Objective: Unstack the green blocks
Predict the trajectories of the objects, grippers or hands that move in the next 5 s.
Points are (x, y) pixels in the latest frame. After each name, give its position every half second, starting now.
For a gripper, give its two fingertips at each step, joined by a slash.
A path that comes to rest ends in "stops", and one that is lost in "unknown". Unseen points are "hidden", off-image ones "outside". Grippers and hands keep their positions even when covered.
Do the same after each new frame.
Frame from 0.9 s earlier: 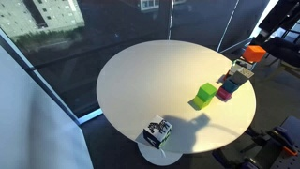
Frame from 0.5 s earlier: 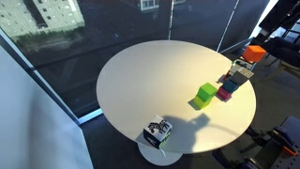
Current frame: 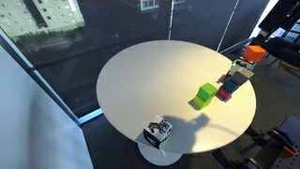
gripper: (284, 29)/(260, 42) (277, 34)/(253, 46) (254, 48)/(234, 58) (238, 65)/(221, 73) (236, 68)/(220, 76) (234, 72)/(218, 80) (226, 78)/(210, 85) (225, 83)/(209, 90) (221, 88)/(206, 95) (214, 93)/(206, 97) (213, 93)/(204, 97)

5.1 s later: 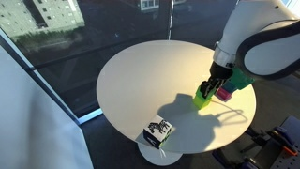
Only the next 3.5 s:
green block: (205, 93) (204, 95) (199, 102) (199, 108) stops
gripper: (213, 93)/(204, 97) (212, 94)/(203, 99) (208, 101)/(199, 107) (205, 104)/(195, 110) (207, 100)/(192, 109) (221, 97)/(205, 107) (243, 88)/(224, 99) (250, 78)/(231, 88)

